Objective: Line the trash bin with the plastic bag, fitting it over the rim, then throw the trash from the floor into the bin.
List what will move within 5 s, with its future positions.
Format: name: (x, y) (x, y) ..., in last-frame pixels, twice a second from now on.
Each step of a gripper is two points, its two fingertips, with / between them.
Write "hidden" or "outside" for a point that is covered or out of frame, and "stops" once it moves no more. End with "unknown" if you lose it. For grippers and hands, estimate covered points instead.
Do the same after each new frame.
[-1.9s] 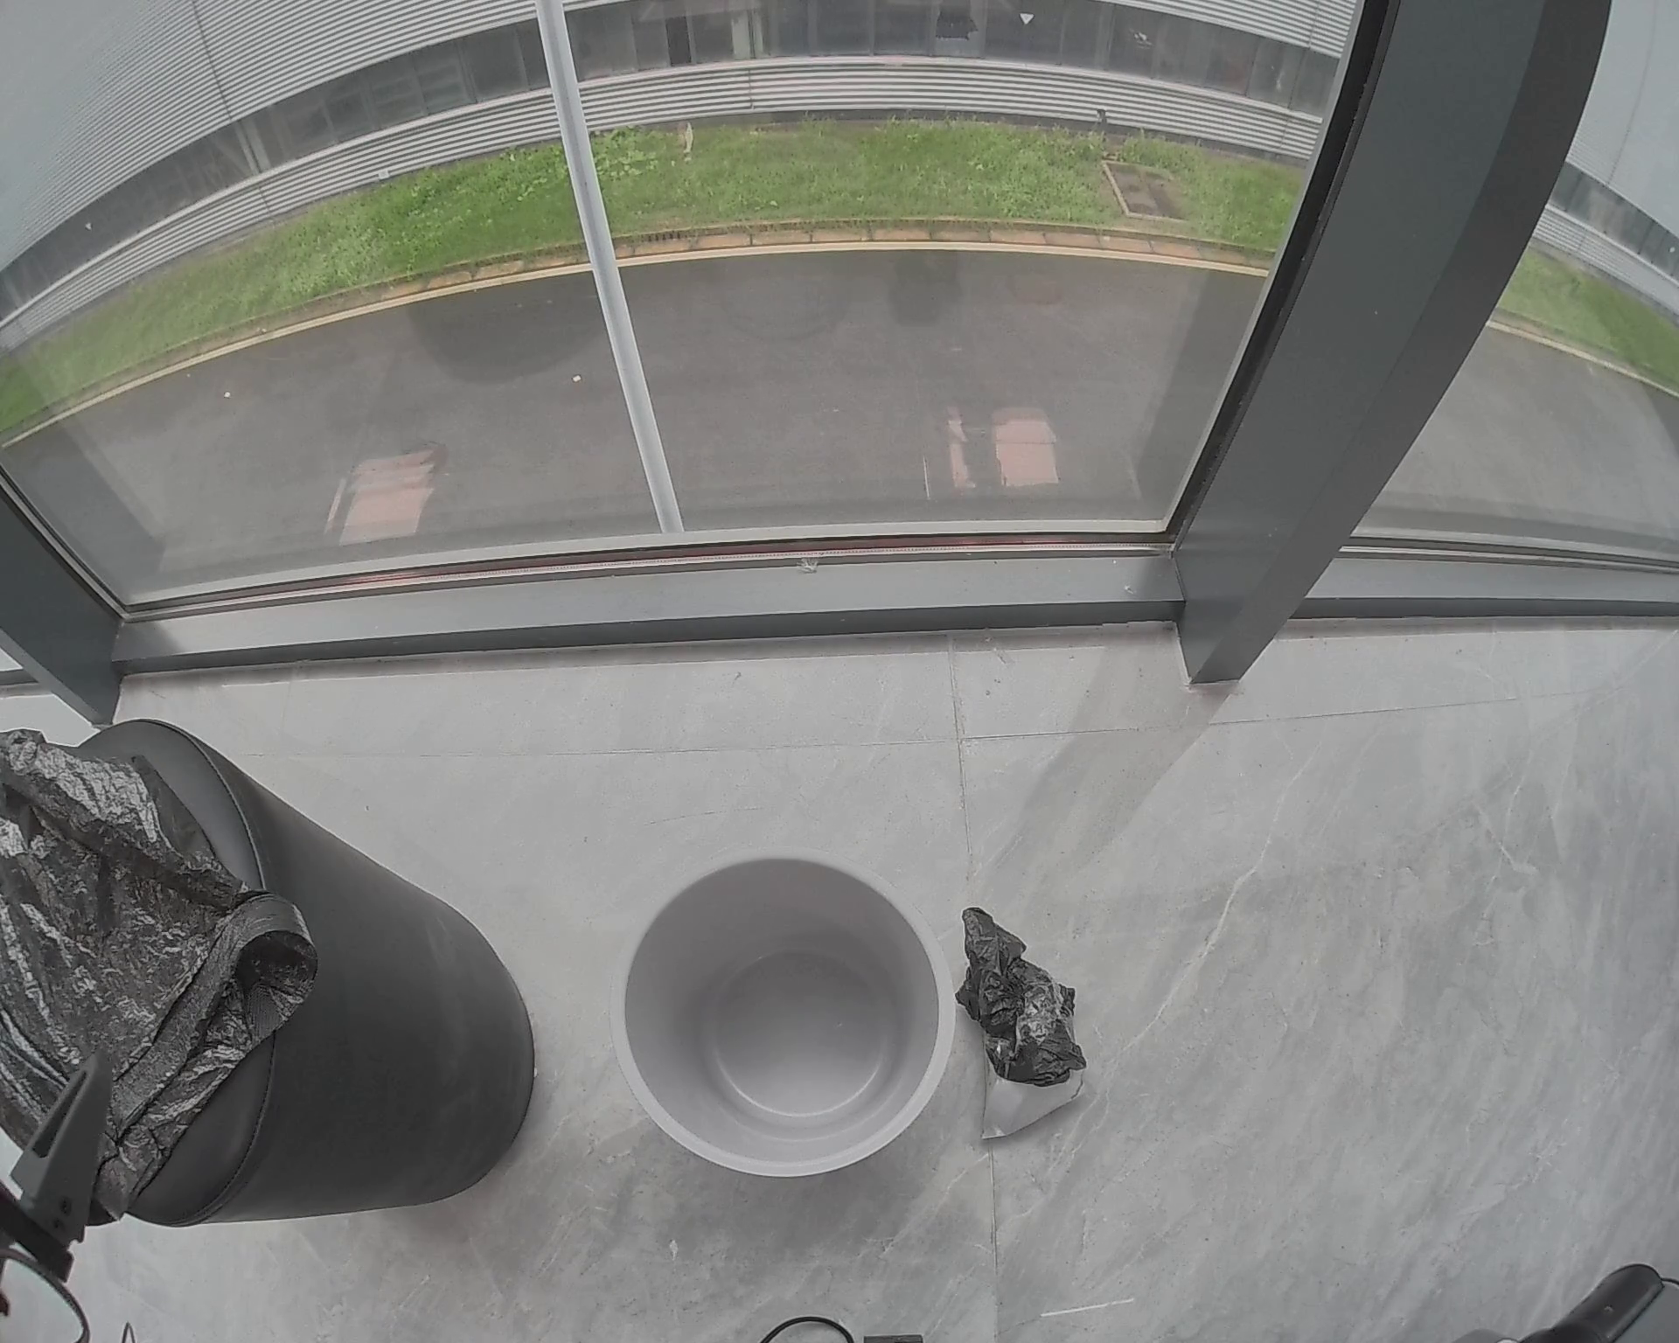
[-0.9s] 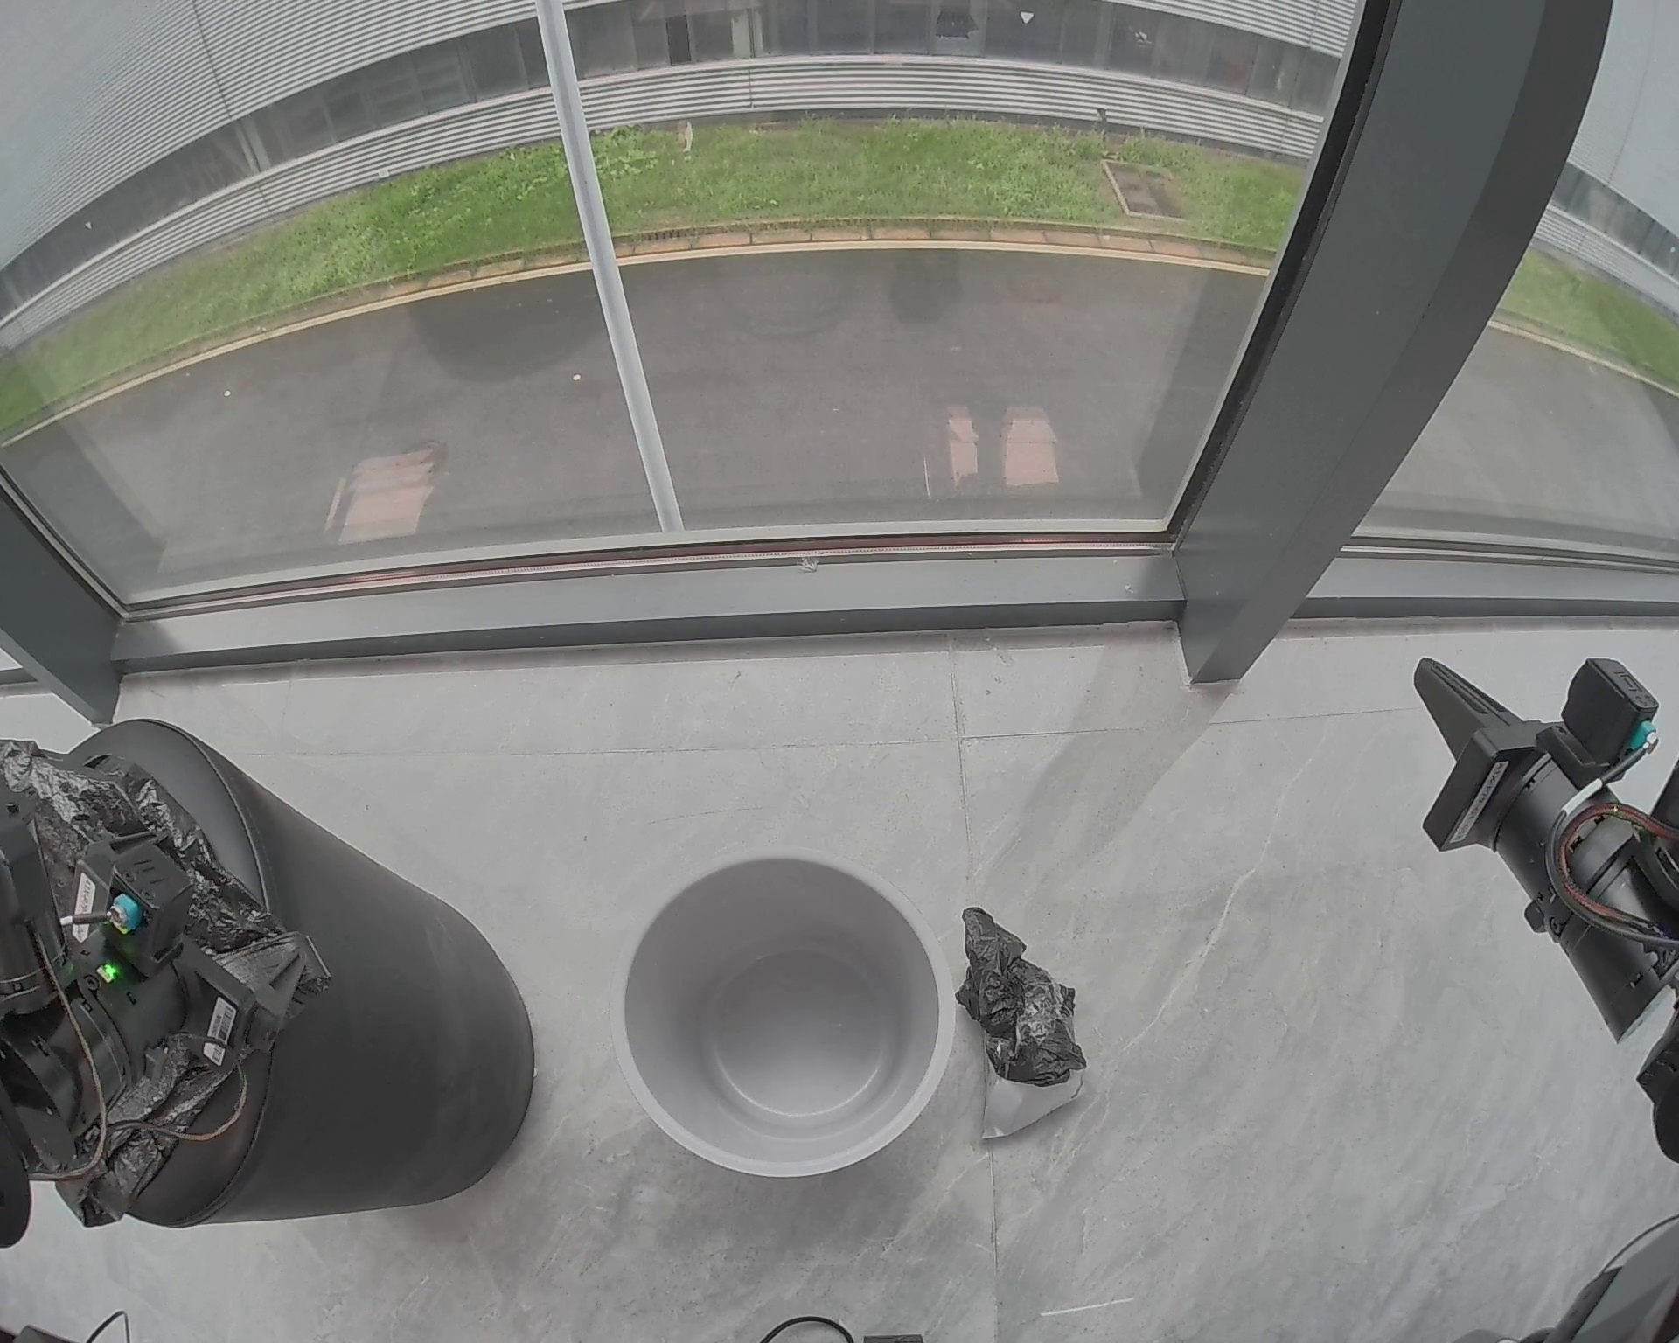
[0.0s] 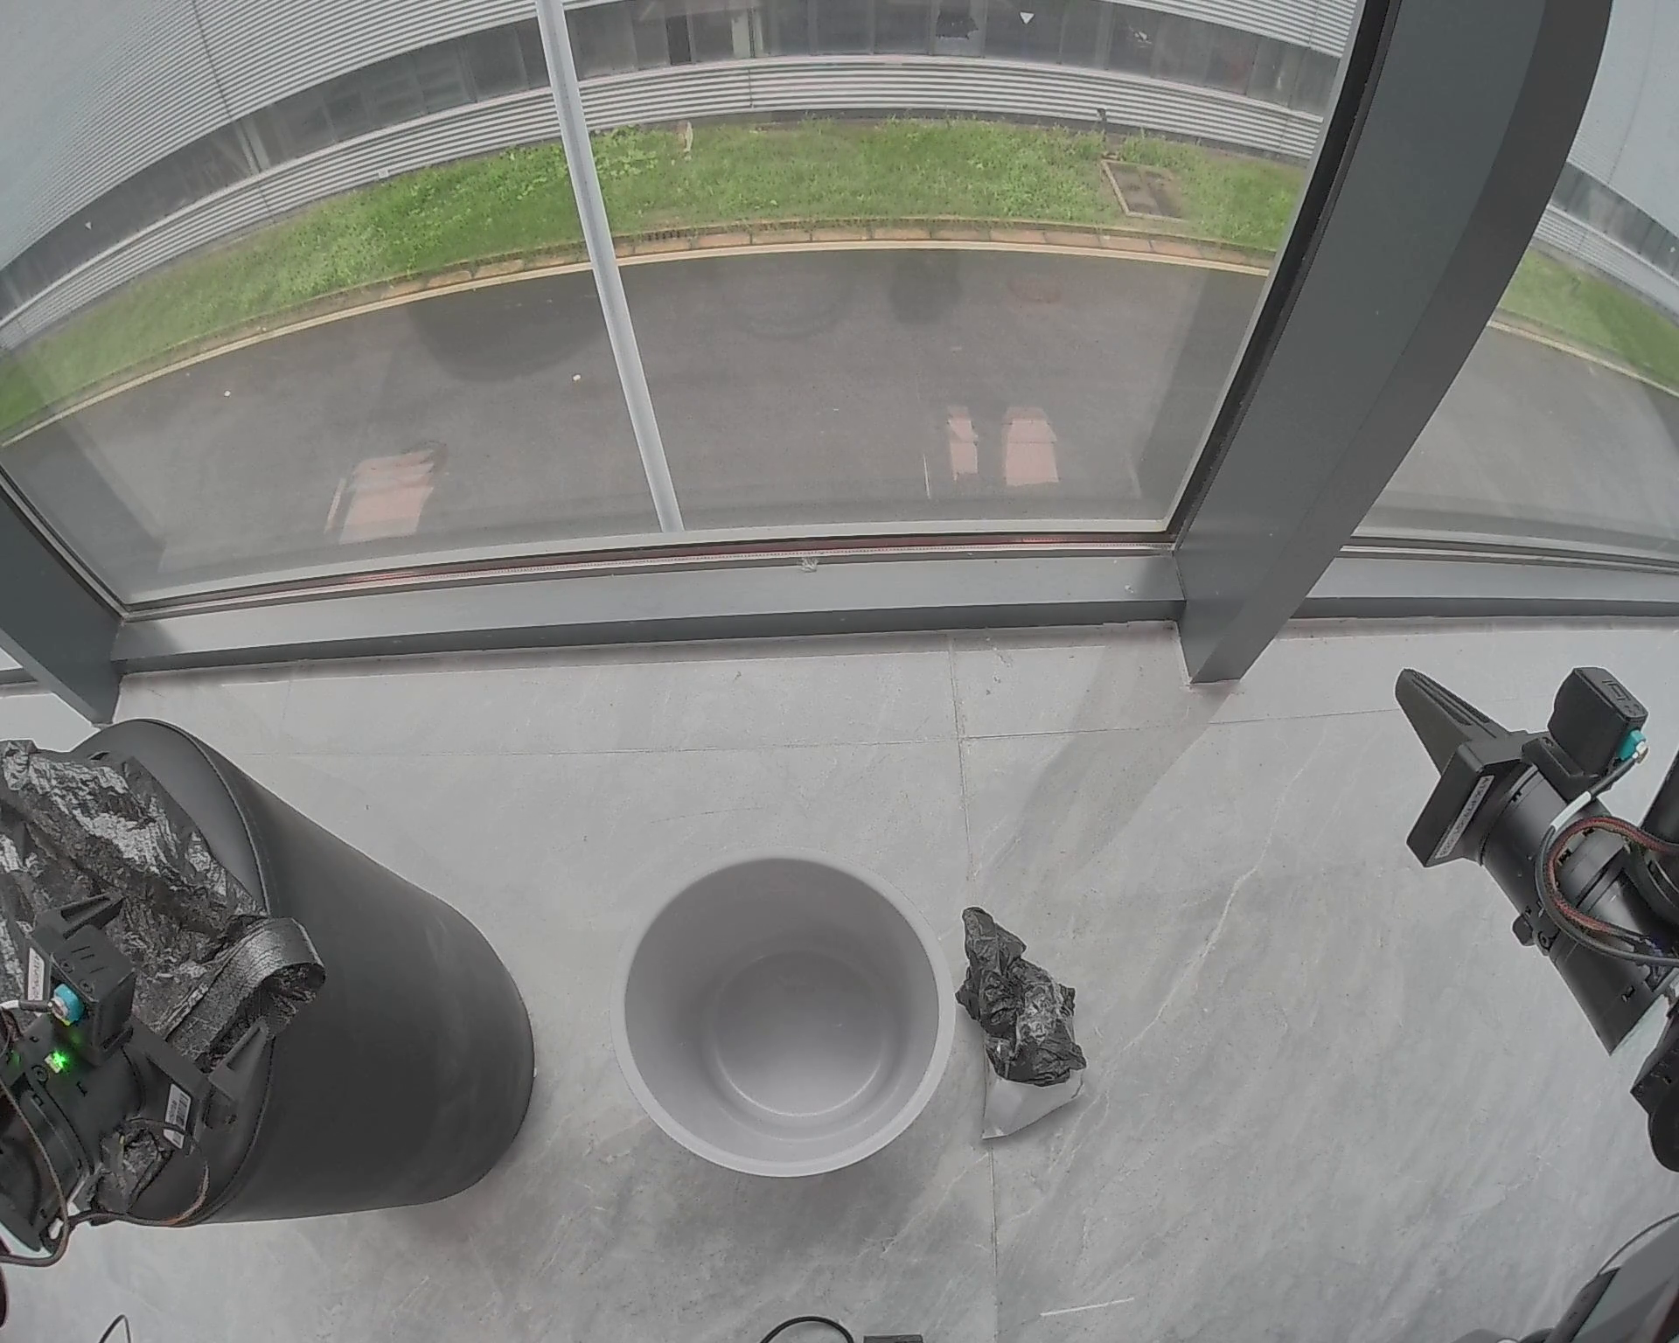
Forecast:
black plastic bag: (131, 963) (127, 953) (124, 944) (160, 898) (357, 704) (554, 510) (666, 368) (685, 363) (687, 367) (674, 372) (657, 395)
robot's left gripper: (128, 910)/(261, 1026) (148, 901)/(278, 1012) (201, 892)/(236, 917) (233, 748)/(239, 749) (314, 340)/(320, 333) (512, 155)/(519, 144) (581, 167)/(589, 156) stops
robot's right gripper: (1407, 679)/(1412, 679) (1407, 678)/(1412, 678) (1410, 673)/(1414, 673) (1404, 668)/(1408, 668) (1249, 634)/(1255, 633) (895, 679)/(1090, 621) (687, 792)/(882, 717) (653, 881)/(837, 796) (659, 870)/(837, 793) (674, 844)/(851, 777) (706, 899)/(878, 825)

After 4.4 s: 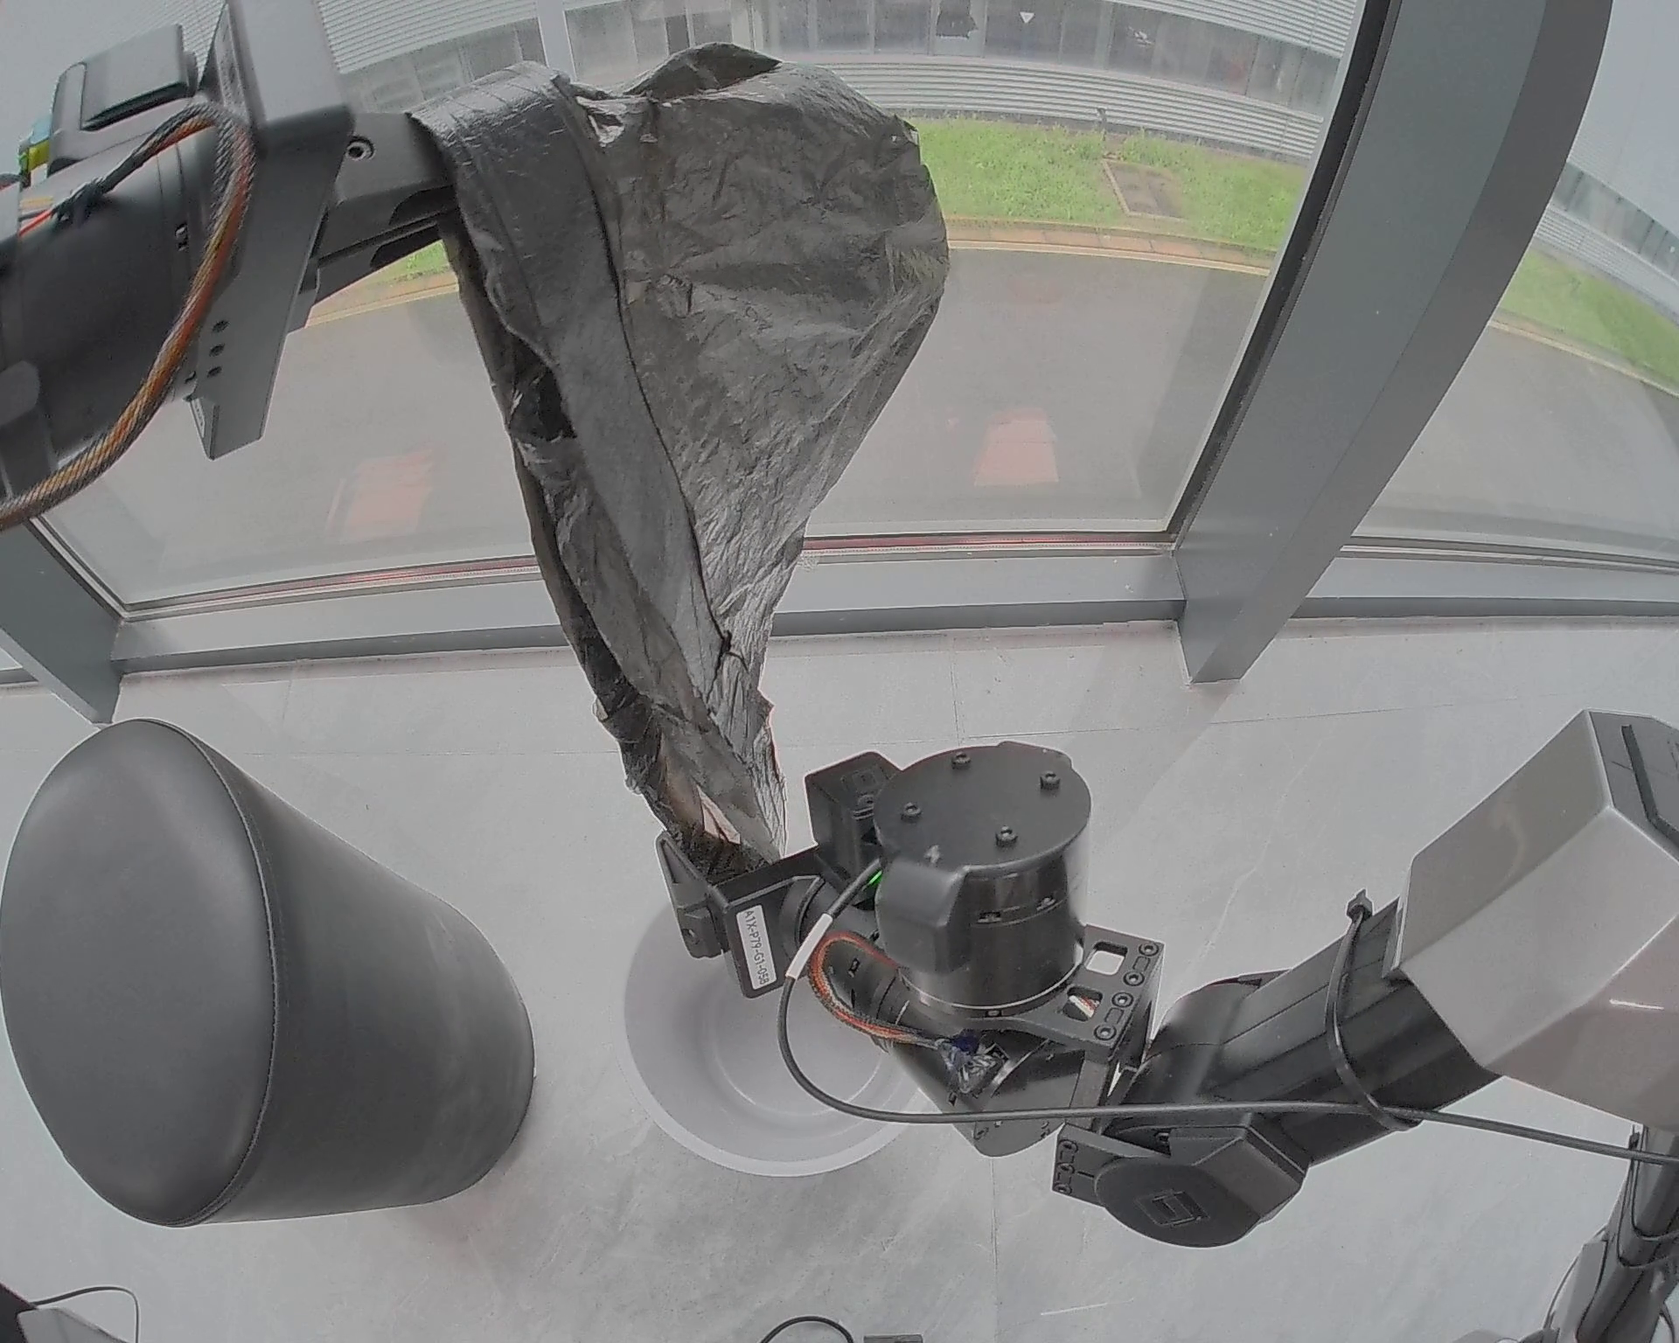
black plastic bag: (677, 367) (661, 393) (640, 399) (640, 393) (638, 405) (635, 417) (682, 624) (717, 848) (717, 994) (718, 1103) (759, 1114)
robot's left gripper: (579, 166)/(587, 156) (570, 165)/(578, 155) (561, 176)/(569, 166) (561, 176)/(568, 166) (560, 175)/(568, 165) (541, 172)/(549, 161) (509, 464)/(516, 457) (508, 797)/(515, 794) (552, 1004)/(559, 1002) (557, 1120)/(564, 1118) (614, 1158)/(621, 1156)
robot's right gripper: (671, 837)/(849, 772) (702, 892)/(874, 820) (713, 894)/(889, 818) (679, 828)/(858, 764) (678, 813)/(839, 759) (758, 782)/(765, 779) (846, 892)/(853, 887) (918, 938)/(924, 936) (877, 1013)/(883, 1011) (877, 1110)/(883, 1108) (928, 1148)/(934, 1146)

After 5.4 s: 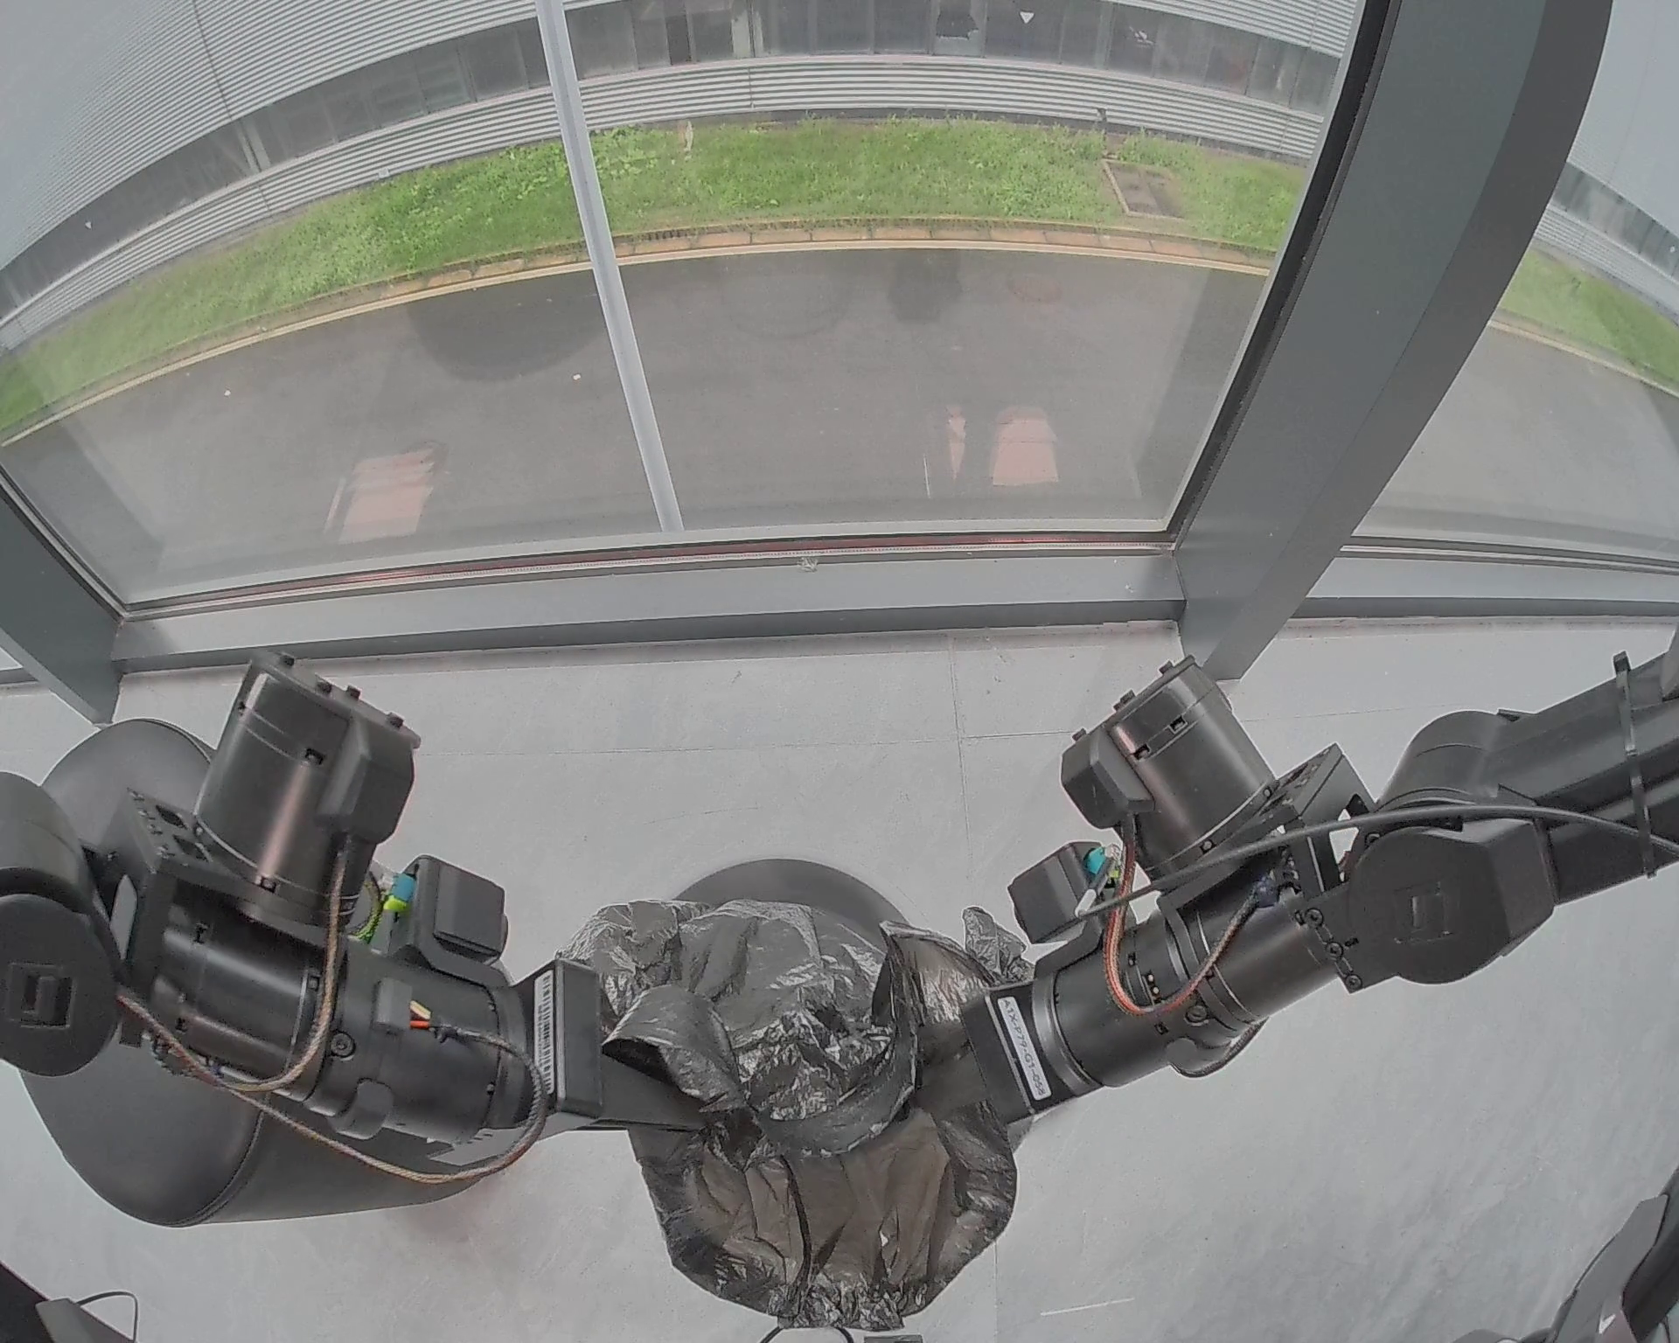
black plastic bag: (803, 1096) (791, 1070) (780, 1044) (769, 1018) (766, 1033) (769, 1055) (779, 1052) (782, 1044) (780, 1033) stops
robot's left gripper: (696, 1126)/(703, 1123) (712, 1072)/(719, 1070) (672, 1028)/(678, 1025) (682, 991)/(688, 988) (661, 1005)/(666, 1003) (660, 1083)/(665, 1080) (657, 1054)/(663, 1052) (606, 1048)/(612, 1047) (576, 1022)/(581, 1021) stops
robot's right gripper: (926, 1097)/(932, 1096) (840, 1012)/(846, 1012) (780, 980)/(785, 980) (754, 949)/(760, 948) (785, 978)/(790, 978) (889, 1032)/(894, 1030) (934, 1019)/(938, 1018) (965, 1011)/(970, 1010) (960, 995)/(965, 994) (957, 995)/(978, 990) (909, 996)/(1020, 966)

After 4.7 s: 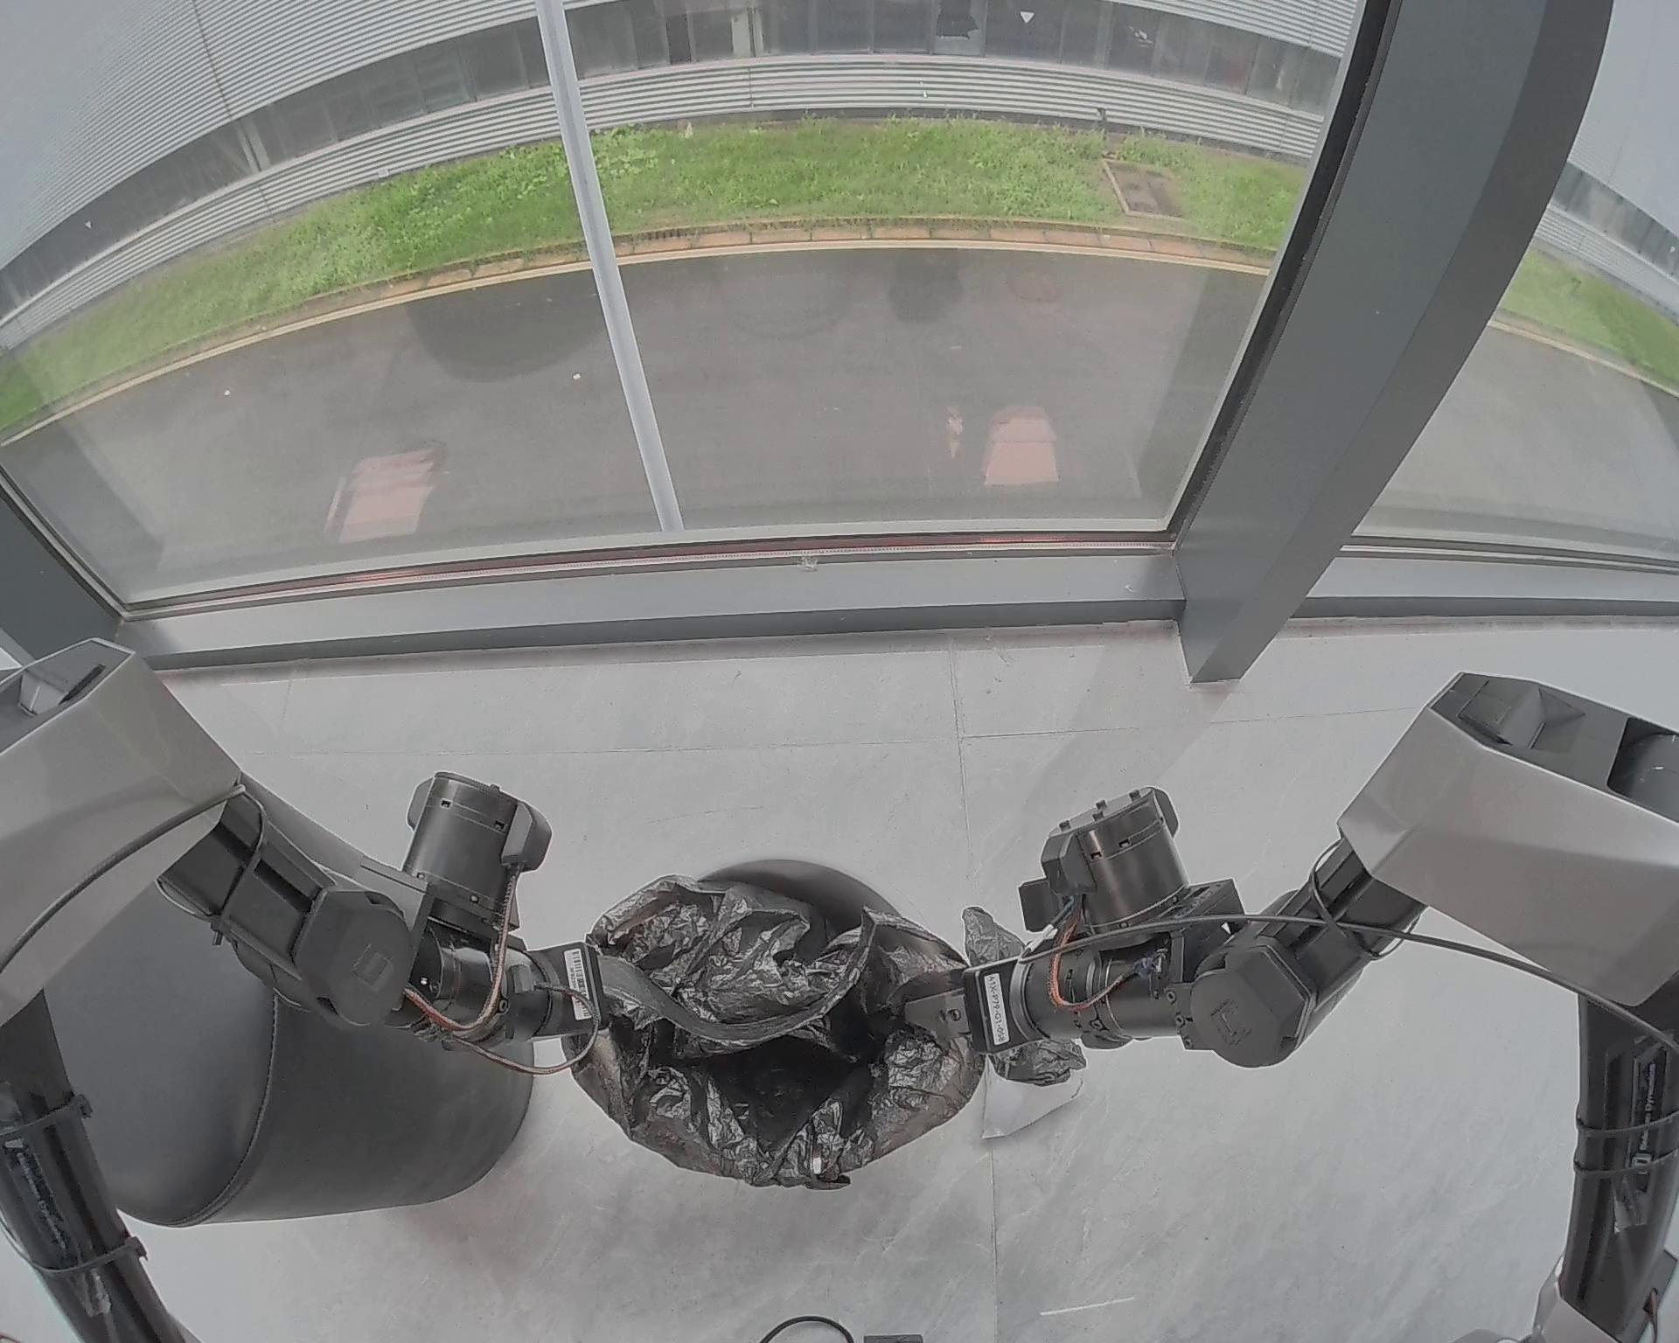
robot's left gripper: (578, 1018)/(583, 1017) (575, 1018)/(581, 1017) (570, 998)/(575, 997) (566, 999)/(571, 997) (567, 997)/(572, 996) (569, 999)/(574, 998) (570, 998)/(575, 997) (570, 998)/(575, 997) (584, 966)/(589, 964) (587, 975)/(592, 974) (593, 990)/(598, 989)
robot's right gripper: (916, 1007)/(1014, 981) (907, 960)/(1021, 926) (815, 962)/(933, 875) (752, 1037)/(850, 925) (754, 1066)/(845, 956) (755, 1045)/(849, 939) (743, 930)/(855, 838) (740, 858)/(857, 776) (731, 824)/(844, 752) (741, 837)/(851, 770) (766, 838)/(873, 775)

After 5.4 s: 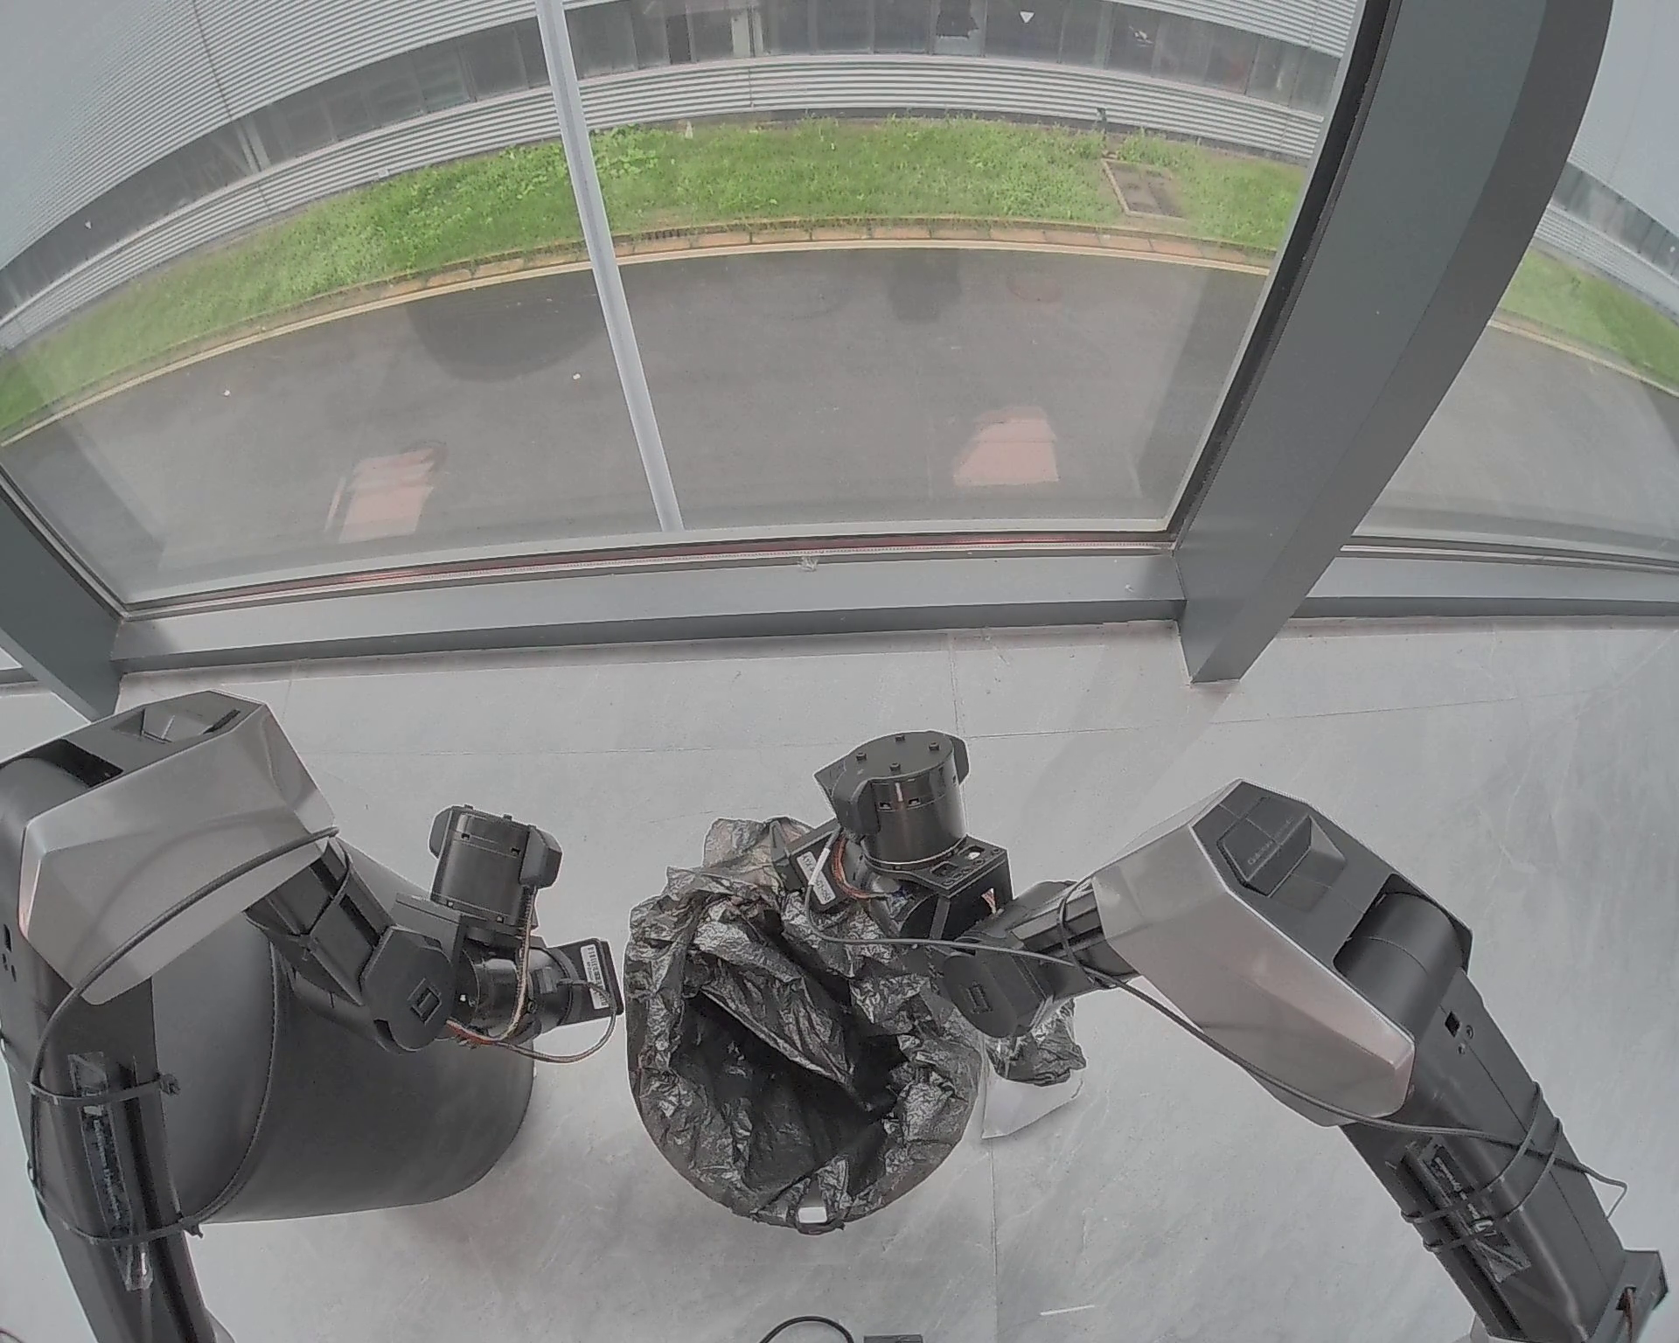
robot's left gripper: (593, 997)/(598, 996) (578, 1000)/(584, 999) (573, 1021)/(578, 1020) (634, 969)/(639, 968) (756, 986)/(762, 984) (759, 1020)/(765, 1019) (708, 1037)/(831, 1045) (738, 997)/(874, 1025) (763, 1016)/(869, 1122) (742, 1009)/(842, 1103) (747, 969)/(849, 1061)
robot's right gripper: (785, 827)/(894, 767) (779, 840)/(893, 774) (730, 939)/(854, 863) (731, 937)/(860, 874) (851, 825)/(986, 790) (911, 773)/(1046, 752) (921, 766)/(1055, 747) (922, 766)/(1055, 746) (925, 762)/(1058, 744) (928, 760)/(1060, 742) (937, 750)/(1069, 734)

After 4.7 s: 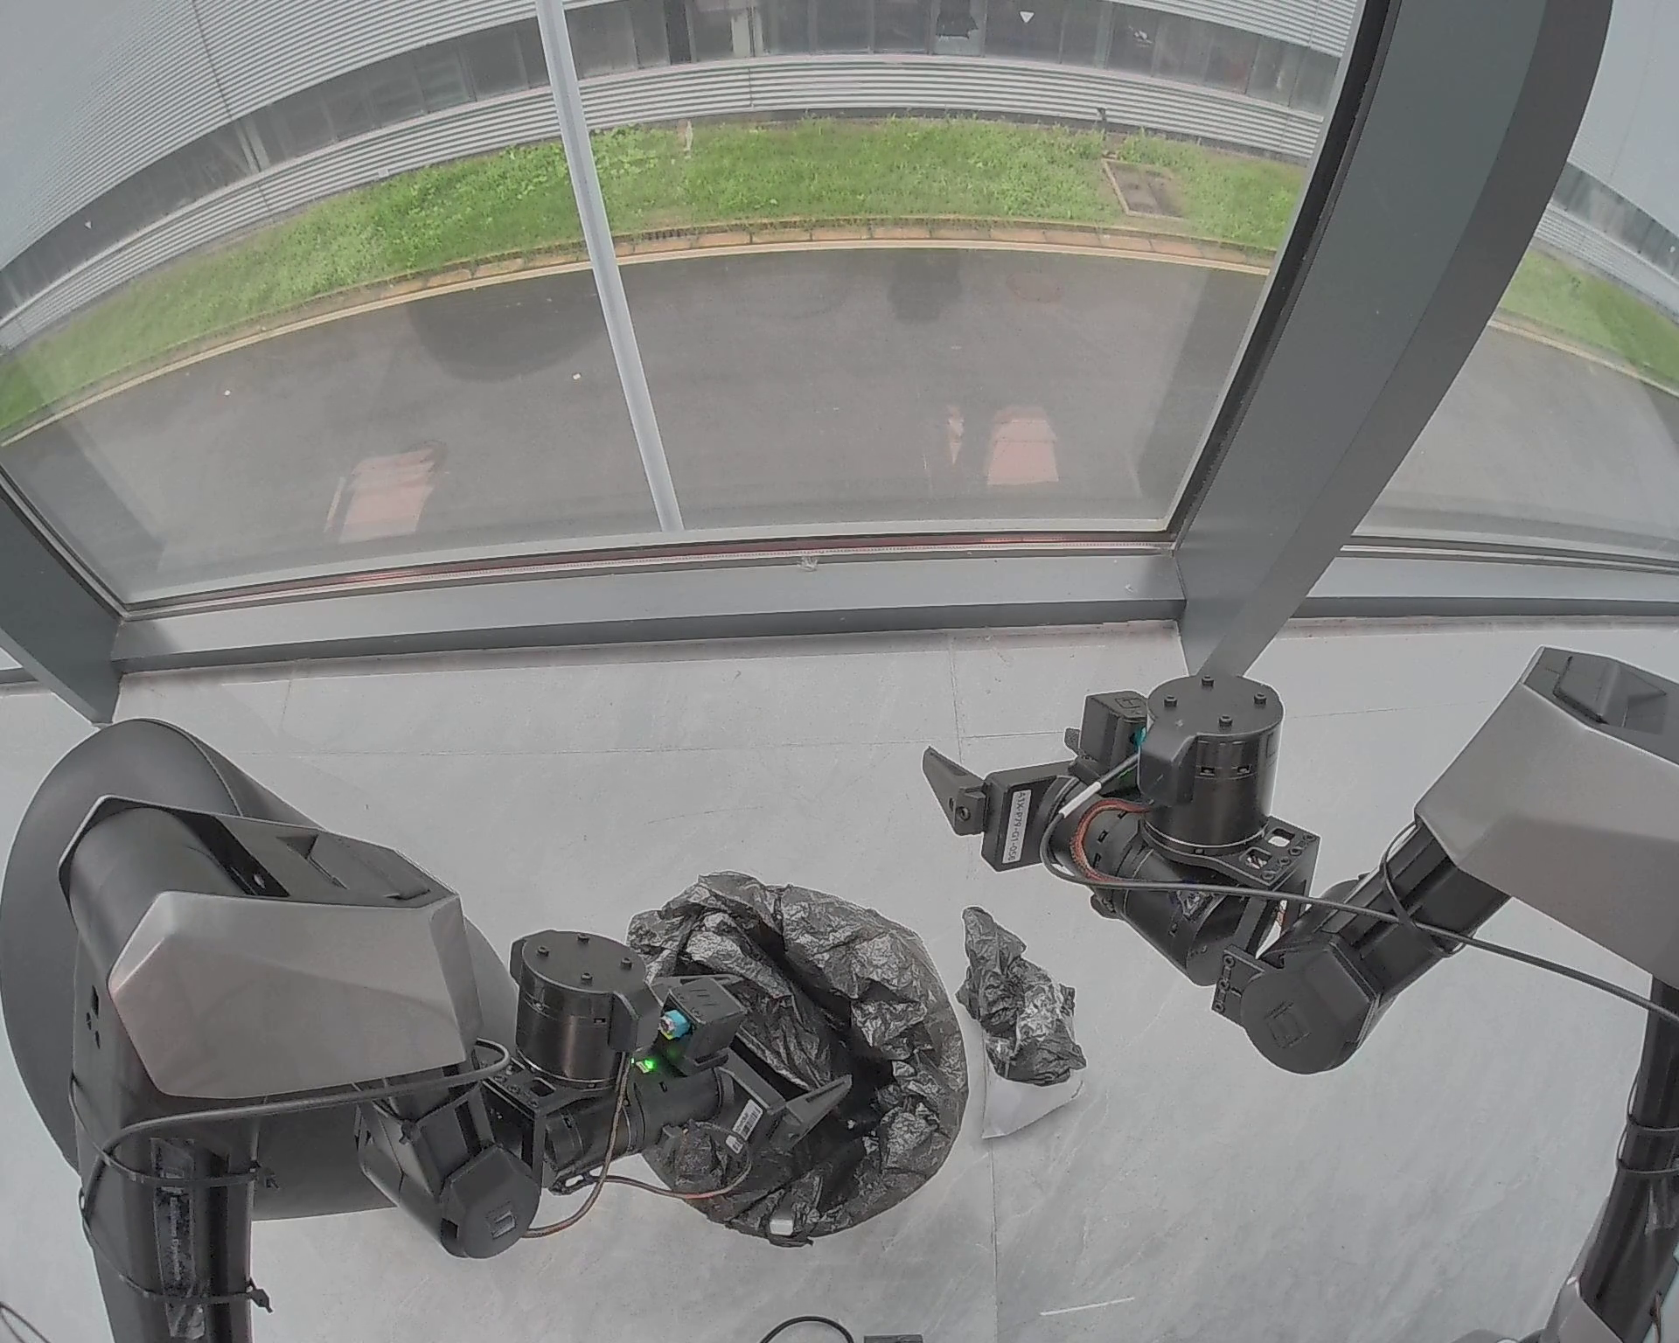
robot's left gripper: (742, 994)/(843, 1086) (749, 943)/(854, 1034) (736, 933)/(837, 1017) (741, 962)/(836, 1043) (749, 998)/(840, 1076) (757, 1015)/(846, 1093) (757, 980)/(859, 1057) (773, 915)/(887, 979) (783, 939)/(892, 998) (777, 952)/(891, 1004) (731, 806)/(890, 854)

